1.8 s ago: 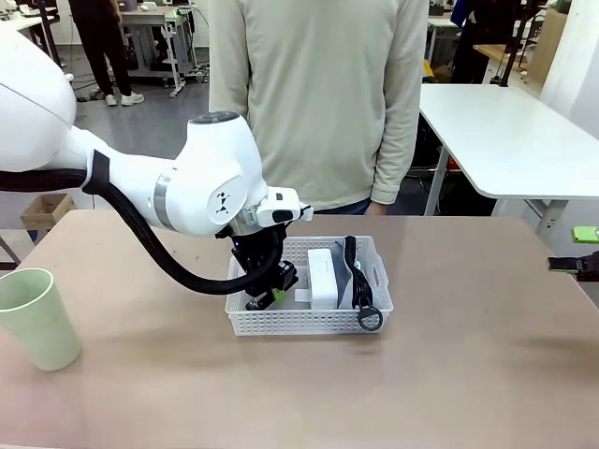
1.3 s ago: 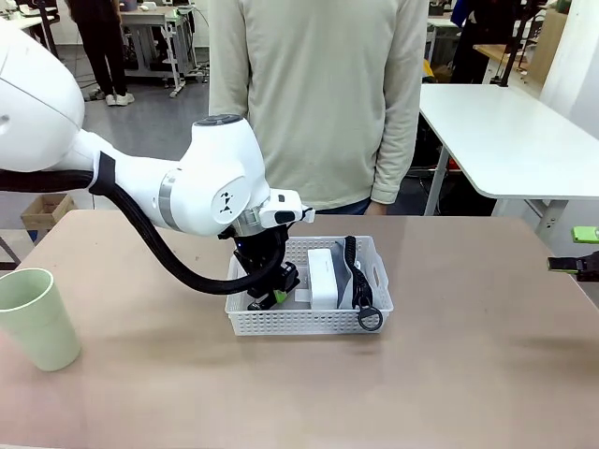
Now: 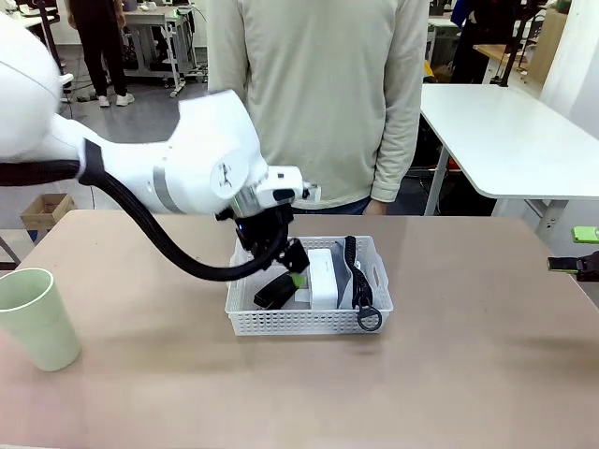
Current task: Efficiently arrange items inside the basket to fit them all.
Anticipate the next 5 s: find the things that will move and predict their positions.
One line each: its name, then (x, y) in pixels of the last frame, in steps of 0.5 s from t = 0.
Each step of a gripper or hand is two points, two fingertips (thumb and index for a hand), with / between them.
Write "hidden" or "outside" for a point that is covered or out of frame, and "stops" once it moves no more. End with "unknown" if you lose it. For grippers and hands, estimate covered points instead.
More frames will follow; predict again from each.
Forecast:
black stapler: (276, 291) (276, 291) (278, 292) (291, 290) (301, 288) stops
hand on the left: outside (265, 192)/(266, 206) (271, 250)/(265, 270) (287, 284)/(285, 307) (284, 239)/(289, 255) (268, 195)/(271, 206) outside outside outside outside outside
hand on the right: (362, 224)/(368, 238) (354, 195)/(357, 203) (306, 237)/(310, 251) (285, 261)/(293, 275) (302, 219)/(306, 231) (315, 183)/(314, 198) (326, 200)/(329, 215) (337, 216)/(343, 231) (335, 218)/(340, 232) stops
robot's left gripper: (299, 284)/(269, 269) (247, 177)/(213, 177) (36, 145)/(30, 177) outside outside outside outside outside/(12, 170) (11, 151)/(42, 137) (17, 176)/(33, 148) (29, 190)/(45, 163)

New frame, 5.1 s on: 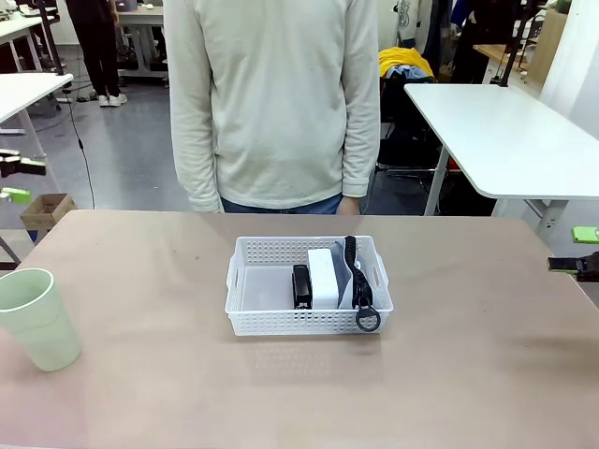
hand on the left: outside (245, 224)/(239, 239) (251, 223)/(244, 237) (256, 224)/(249, 239) (260, 223)/(253, 237) stops
hand on the right: (336, 221)/(342, 235) (348, 222)/(354, 236) (354, 223)/(359, 237) (358, 223)/(363, 237) (359, 222)/(364, 236) stops
robot's left gripper: (28, 200)/(43, 172) outside/(24, 221) outside/(28, 270) outside/(27, 276) outside/(27, 276) outside/(28, 282) outside/(25, 301) outside/(22, 310) (4, 336)/(48, 302) (7, 354)/(55, 319) (16, 366)/(65, 329)

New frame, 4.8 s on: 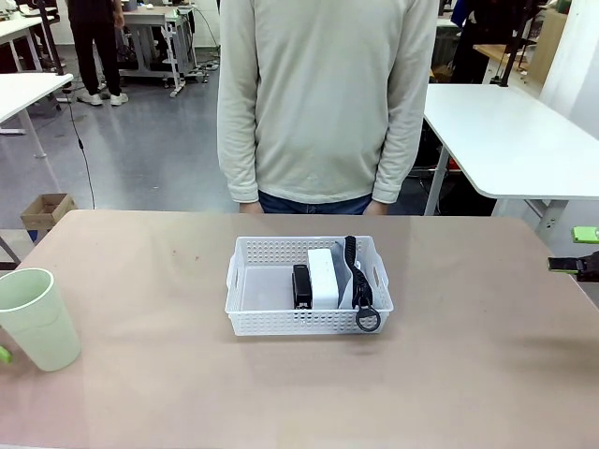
light green cup: (36, 318) (38, 318) (40, 317) (37, 321) (35, 324) (37, 279) (41, 219) (45, 191) (104, 198) (247, 218) (265, 229)
robot's left gripper: (9, 362)/(58, 326) (21, 373)/(69, 334) (31, 361)/(75, 321) (31, 350)/(68, 317) (30, 348)/(61, 322) (33, 330)/(52, 312) (50, 208)/(65, 180) (53, 200)/(68, 175) (102, 200)/(114, 184) (291, 215)/(273, 224) (287, 213)/(269, 222)

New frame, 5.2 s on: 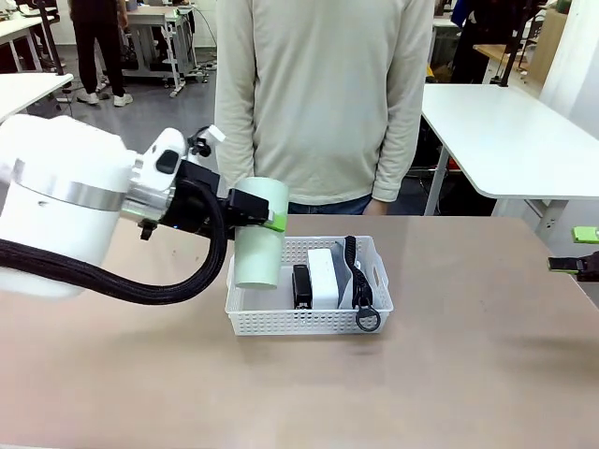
light green cup: (260, 233) (256, 281) (285, 202) (277, 227) (269, 244) (261, 256) (262, 267) (264, 272) (264, 275) (265, 278) (266, 280)
robot's left gripper: (285, 223)/(263, 233) (285, 277)/(246, 280) (316, 195)/(271, 203) (309, 229)/(266, 233) (291, 237)/(250, 238) (281, 251)/(242, 252) (285, 260)/(246, 260) (287, 267)/(249, 266) (286, 269)/(248, 268) (285, 273)/(247, 272) (288, 275)/(248, 274)

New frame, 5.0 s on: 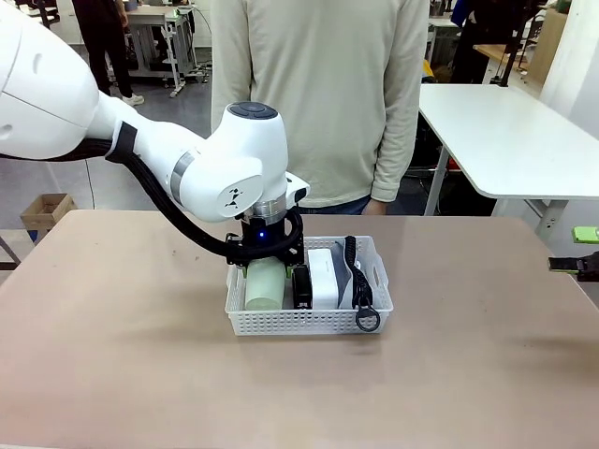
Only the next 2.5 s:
robot's left gripper: (288, 275)/(248, 274) (289, 272)/(247, 271) (298, 252)/(255, 252) (289, 163)/(244, 179) (78, 156)/(90, 203) outside/(29, 257)

